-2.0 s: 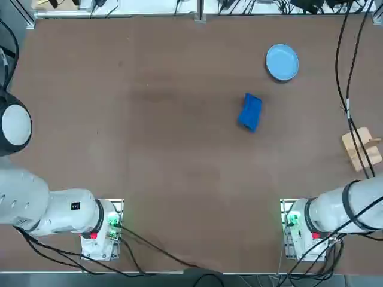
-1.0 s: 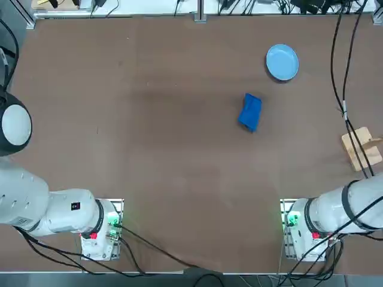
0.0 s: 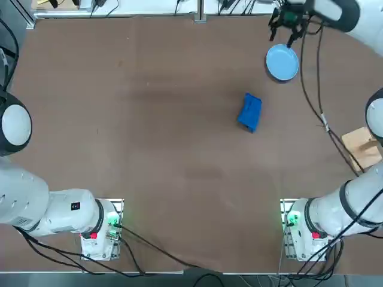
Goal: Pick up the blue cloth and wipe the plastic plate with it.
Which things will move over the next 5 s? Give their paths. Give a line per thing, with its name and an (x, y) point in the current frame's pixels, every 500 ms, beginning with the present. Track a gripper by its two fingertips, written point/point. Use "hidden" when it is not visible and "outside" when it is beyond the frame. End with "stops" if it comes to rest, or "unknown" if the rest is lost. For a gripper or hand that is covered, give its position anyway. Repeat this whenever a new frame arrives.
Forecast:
blue cloth: (250, 112) (250, 112) (250, 112) (250, 112) (250, 112) (250, 112) (250, 113) (250, 114) (250, 110) (257, 97) (268, 80)
right gripper: (271, 40)/(288, 47) (256, 54)/(272, 62) (247, 76)/(261, 85) (242, 90)/(256, 99) (241, 98)/(254, 106) (240, 104)/(252, 111) (242, 106)/(250, 111) (244, 106)/(248, 109) (247, 100)/(250, 102) (254, 86)/(257, 87) (266, 67)/(269, 68)

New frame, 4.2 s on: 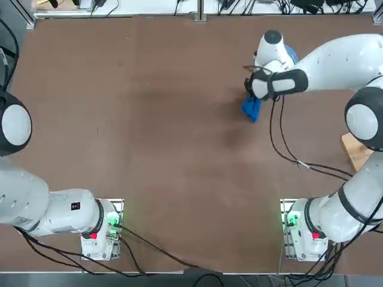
blue cloth: (251, 106) (263, 88) (274, 71) (285, 53) (289, 57) (290, 60) (290, 64) stops
right gripper: (248, 95)/(251, 97) (260, 76)/(263, 78) (272, 57)/(275, 59) (284, 38)/(287, 40) (287, 45)/(291, 47) (289, 50)/(292, 52) (289, 55)/(293, 56) (288, 58)/(292, 60) stops

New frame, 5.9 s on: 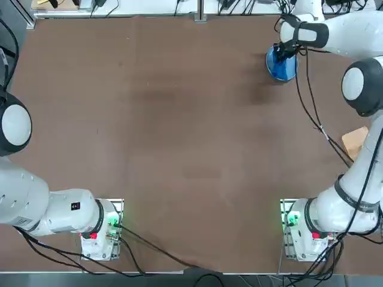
blue cloth: (280, 65) (278, 63) (282, 61) (288, 62) (288, 64) (284, 66) (280, 65) (281, 62) (281, 58) (285, 58) (285, 59)
right gripper: (277, 58)/(281, 60) (275, 56)/(279, 57) (280, 51)/(284, 53) (285, 54)/(289, 55) (285, 57)/(288, 58) (281, 59)/(285, 61) (277, 59)/(281, 61) (277, 55)/(281, 57) (278, 51)/(281, 52) (281, 49)/(285, 51) (281, 51)/(285, 53)

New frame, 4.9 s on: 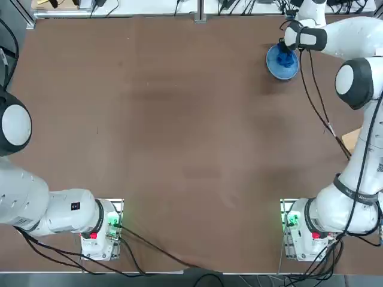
blue cloth: (285, 58) (284, 62) (282, 64) (278, 62) (276, 58) (279, 56) (281, 58) (282, 65) (278, 66) (277, 61) (286, 61)
right gripper: (281, 50)/(285, 52) (281, 54)/(284, 56) (278, 56)/(281, 58) (275, 55)/(278, 56) (273, 50)/(277, 52) (277, 48)/(281, 50) (279, 51)/(282, 52) (279, 57)/(282, 59) (274, 60)/(278, 62) (275, 53)/(278, 55) (284, 53)/(287, 55)

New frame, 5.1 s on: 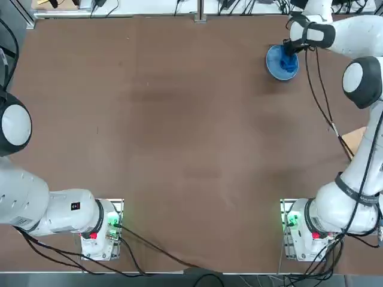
blue cloth: (288, 61) (288, 66) (282, 68) (279, 65) (280, 63) (285, 63) (287, 63) (282, 58) (280, 51) (263, 67) (247, 83)
right gripper: (286, 53)/(290, 55) (285, 60)/(289, 62) (279, 65)/(282, 66) (275, 59)/(279, 60) (276, 55)/(280, 56) (281, 55)/(285, 57) (283, 54)/(287, 55) (279, 45)/(283, 47) (278, 36)/(281, 38) (262, 53)/(265, 54) (246, 69)/(249, 71)

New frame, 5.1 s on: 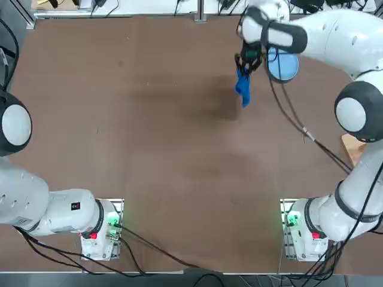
blue cloth: (243, 87) (246, 109) (247, 115) (246, 111) (245, 108) stops
right gripper: (242, 73)/(245, 75) (244, 97)/(248, 99) (244, 103)/(250, 106) (242, 94)/(253, 97) (245, 81)/(260, 84) (265, 60)/(281, 62) (289, 41)/(306, 44) (309, 22)/(329, 26) (325, 8)/(347, 13) stops

